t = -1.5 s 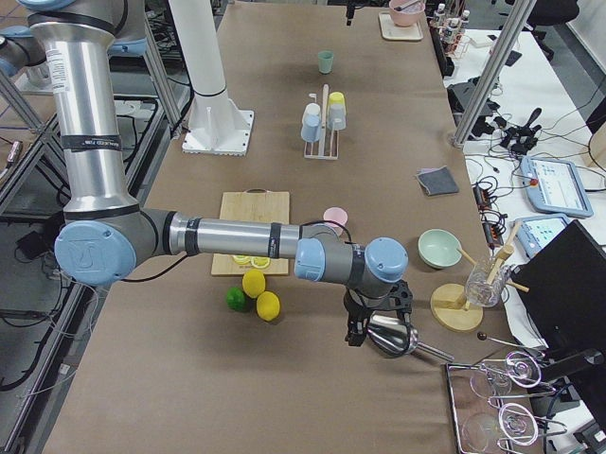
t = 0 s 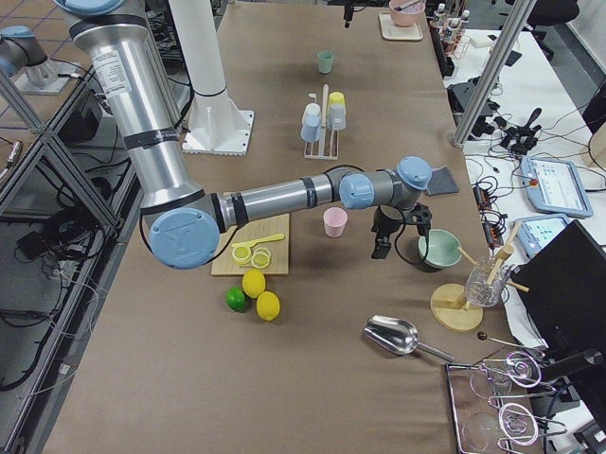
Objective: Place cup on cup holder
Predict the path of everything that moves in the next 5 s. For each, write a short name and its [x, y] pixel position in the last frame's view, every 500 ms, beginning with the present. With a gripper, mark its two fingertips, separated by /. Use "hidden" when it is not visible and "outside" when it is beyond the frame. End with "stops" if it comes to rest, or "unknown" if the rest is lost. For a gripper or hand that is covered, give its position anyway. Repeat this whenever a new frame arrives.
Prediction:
right gripper: [378, 258]/[376, 233] [373, 247]/[371, 222] [369, 235]/[366, 211] [365, 230]/[362, 206] [361, 230]/[358, 206] [358, 230]/[354, 206] [353, 231]/[350, 208] [348, 234]/[345, 211] [343, 236]/[340, 214] [338, 237]/[336, 216] [334, 237]/[332, 219]
left gripper: [347, 26]/[347, 18] [363, 25]/[363, 16] [380, 23]/[379, 14] [383, 28]/[382, 19] [373, 41]/[371, 30] [363, 53]/[360, 41] [354, 59]/[351, 45] [345, 61]/[343, 48] [336, 64]/[334, 51] [329, 66]/[327, 54] [321, 68]/[320, 58]

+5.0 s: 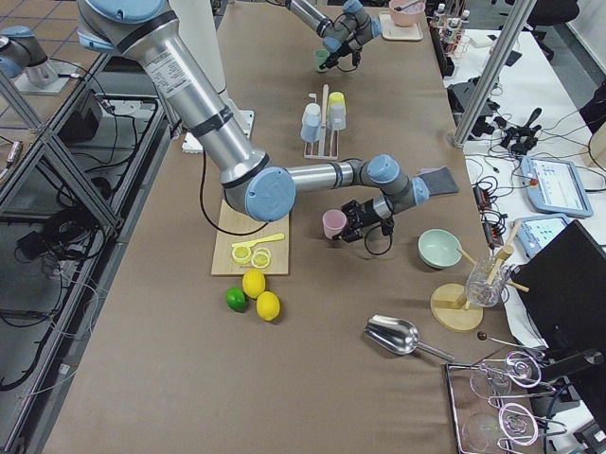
pink cup: [334, 223] [342, 218] [351, 212] [357, 208] hidden hidden [373, 151] [373, 148] [368, 138] [363, 129] [355, 120]
mint green cup: [322, 61] [334, 55] [347, 50] [361, 46] [384, 47] [398, 40] [407, 30] [386, 31] [356, 44] [329, 56] [323, 67]
right gripper: [334, 237]/[332, 219] [346, 231]/[341, 213] [357, 224]/[349, 207] [368, 214]/[358, 198] [381, 192]/[369, 178] [373, 166]/[375, 165] [364, 146]/[383, 155] [362, 146]/[384, 147] [357, 139]/[379, 136] [351, 132]/[374, 126] [344, 123]/[366, 117]
left gripper: [321, 68]/[320, 58] [334, 63]/[333, 52] [348, 57]/[345, 46] [363, 53]/[360, 42] [387, 53]/[383, 42] [401, 43]/[395, 36] [410, 30]/[403, 28] [388, 30]/[384, 29] [355, 42]/[355, 37] [326, 54]/[330, 45] [321, 65]/[325, 55]

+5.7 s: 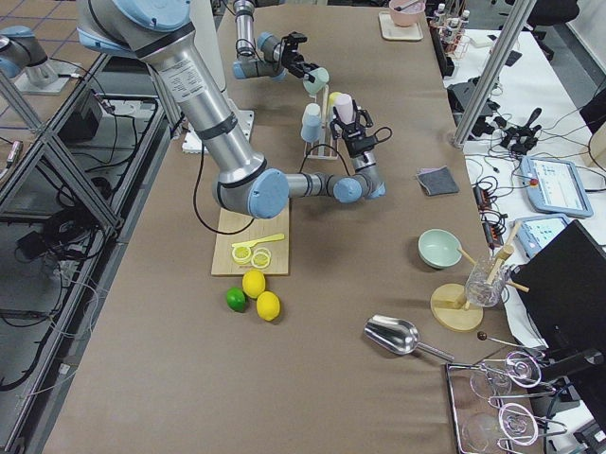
pink cup: [345, 108] [344, 106] [343, 103] [341, 110] [338, 124] stops
mint green cup: [315, 81] [313, 89] [311, 97] stops
right gripper: [334, 111]/[355, 104] [333, 108]/[354, 102] [333, 105]/[354, 100] [332, 104]/[354, 98] [331, 103]/[355, 95] [340, 100]/[367, 93] [359, 101]/[380, 98] [380, 104]/[394, 104] [389, 118]/[398, 119] [362, 171]/[371, 158] [335, 223]/[345, 197]
left gripper: [313, 79]/[318, 68] [313, 81]/[322, 72] [312, 83]/[325, 76] [319, 79]/[334, 72] [334, 69]/[347, 60] [376, 45]/[382, 31] [384, 38]/[387, 24] [378, 39]/[378, 26] [373, 40]/[371, 28] outside outside

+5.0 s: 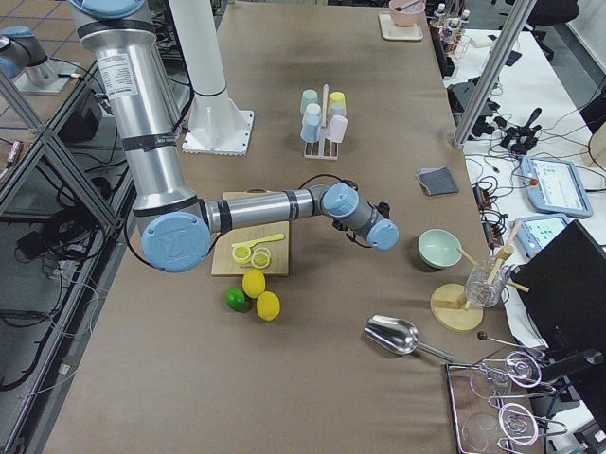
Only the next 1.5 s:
right gripper: [335, 223]/[345, 197] [339, 239]/[344, 214] [344, 263]/[345, 238] [351, 302]/[350, 274]

